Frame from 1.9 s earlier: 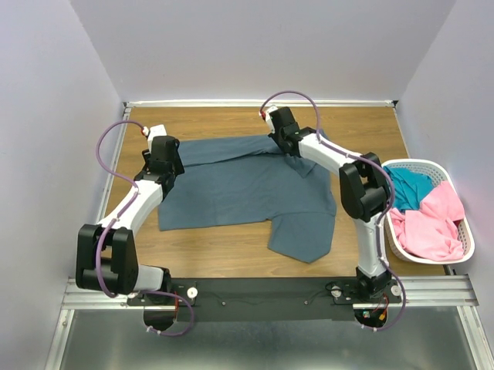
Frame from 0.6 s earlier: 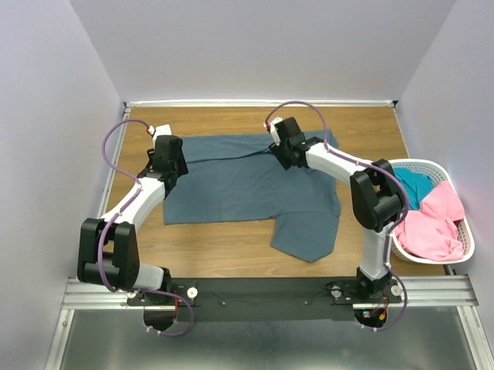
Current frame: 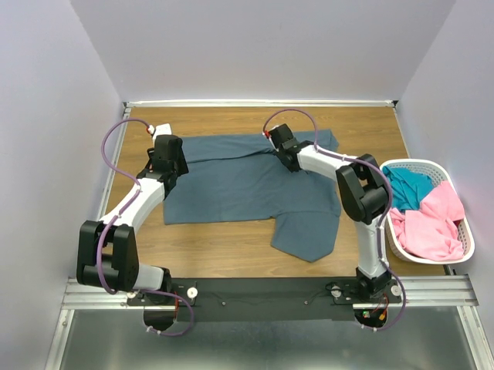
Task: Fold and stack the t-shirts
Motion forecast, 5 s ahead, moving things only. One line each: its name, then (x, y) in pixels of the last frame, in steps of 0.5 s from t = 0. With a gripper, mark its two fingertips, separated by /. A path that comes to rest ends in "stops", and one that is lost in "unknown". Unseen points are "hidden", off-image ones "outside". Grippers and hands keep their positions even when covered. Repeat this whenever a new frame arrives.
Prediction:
slate blue t-shirt: (259, 186) (259, 186) (259, 186) (259, 186) (261, 190) (264, 197) stops
robot's left gripper: (166, 168)/(180, 164) (166, 168)/(180, 164) (167, 167)/(182, 164) (182, 189)/(195, 185) (180, 211)/(193, 205) (169, 195)/(187, 186) (156, 181)/(179, 172) stops
robot's right gripper: (296, 164)/(302, 159) (302, 149)/(302, 149) (308, 152)/(313, 149) (299, 185)/(310, 184) (304, 216)/(320, 217) (302, 194)/(319, 193) (298, 171)/(306, 170) (301, 169)/(307, 168) (307, 164)/(307, 164) (309, 154)/(309, 154) (310, 145)/(316, 142)

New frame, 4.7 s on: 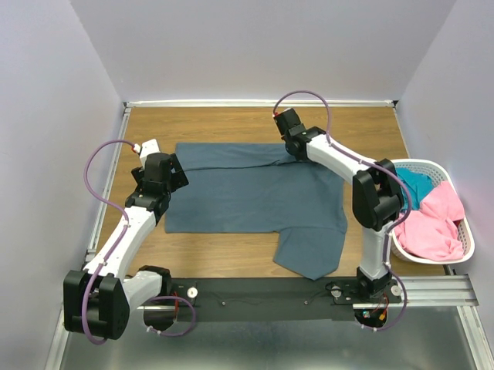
robot's left gripper: (156, 183)/(179, 175) (156, 183)/(179, 175) (157, 184)/(180, 175) (157, 184)/(180, 176) (157, 184)/(180, 176) (157, 184)/(180, 176) (158, 184)/(181, 176) (170, 183)/(193, 177) (239, 168)/(261, 169) (271, 175)/(292, 178) (275, 176)/(294, 178)
robot's right gripper: (309, 150)/(310, 149) (312, 144)/(318, 141) (300, 161)/(304, 158) (299, 164)/(303, 161) (300, 166)/(301, 165) (299, 165)/(299, 165) (296, 181)/(296, 181) (281, 183)/(286, 181) (318, 167)/(322, 168) stops

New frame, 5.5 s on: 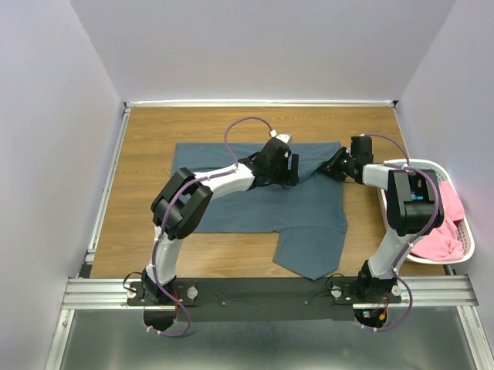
robot's left gripper: (279, 177)/(297, 180) (280, 180)/(297, 183) (288, 180)/(296, 181) (292, 181)/(292, 181) (279, 184)/(294, 186) (283, 184)/(292, 185) (284, 186)/(293, 186) (287, 186)/(290, 186) (287, 185)/(287, 185) (282, 190)/(282, 190) (281, 191)/(285, 192)
robot's right gripper: (320, 169)/(323, 171) (319, 168)/(323, 172) (321, 172)/(321, 172) (324, 170)/(324, 170) (328, 174)/(328, 174) (330, 181)/(330, 181) (330, 181)/(330, 181) (330, 181)/(330, 181) (332, 181)/(332, 181) (333, 192)/(333, 192) (335, 202)/(335, 202)

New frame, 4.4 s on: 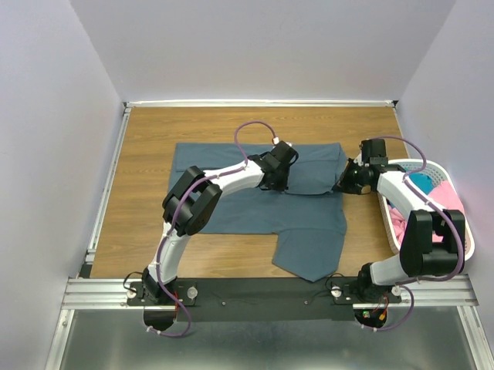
slate blue t-shirt: (264, 198) (264, 199) (263, 199) (264, 199) (266, 192) (272, 180) (272, 180) (272, 180) (271, 181) (269, 181) (265, 183)
robot's left gripper: (283, 189)/(283, 189) (282, 192)/(285, 192) (254, 169)/(269, 169) (186, 154)/(196, 149) (183, 152)/(191, 147) (176, 148)/(193, 138) (171, 200)/(191, 191) (175, 211)/(190, 204) (176, 212)/(187, 207) (180, 209)/(180, 209) (172, 206)/(172, 206)
robot's right gripper: (334, 188)/(334, 188) (334, 198)/(334, 198) (333, 184)/(340, 188) (333, 155)/(338, 158) (333, 143)/(337, 147) (334, 136)/(343, 142) (325, 161)/(341, 167) (329, 183)/(347, 187) (329, 184)/(347, 189) (333, 192)/(350, 197) (337, 199)/(349, 203)

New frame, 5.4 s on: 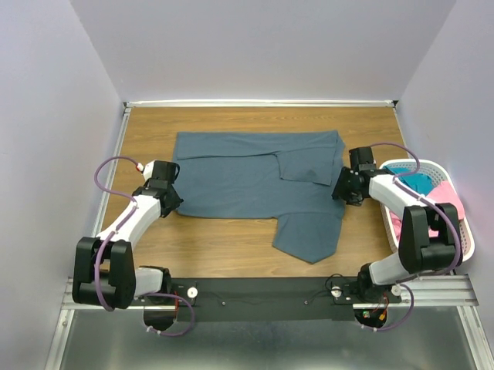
robot's right gripper: (334, 197)/(346, 202) (329, 186)/(335, 189) (332, 181)/(332, 181) (315, 183)/(329, 184) (341, 199)/(351, 204) (336, 202)/(339, 204) (342, 207)/(342, 207) (344, 195)/(352, 201) (339, 191)/(345, 194) (346, 186)/(354, 190) (341, 215)/(349, 220)

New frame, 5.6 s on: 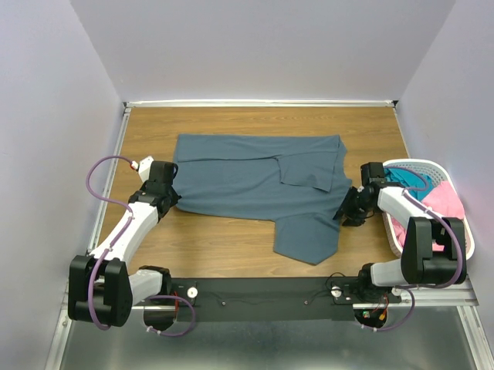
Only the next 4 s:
slate blue t-shirt: (266, 186) (266, 184) (266, 178) (265, 171) (263, 169) stops
robot's left gripper: (169, 199)/(169, 199) (169, 199)/(169, 199) (165, 198)/(165, 198) (167, 184)/(167, 184) (169, 182)/(169, 182) (171, 178)/(171, 178) stops
robot's right gripper: (334, 218)/(342, 223) (341, 219)/(341, 219) (345, 187)/(345, 187) (341, 175)/(341, 175) (341, 169)/(341, 169) (341, 171)/(341, 171) (340, 174)/(340, 174) (340, 173)/(340, 173) (340, 167)/(340, 167)

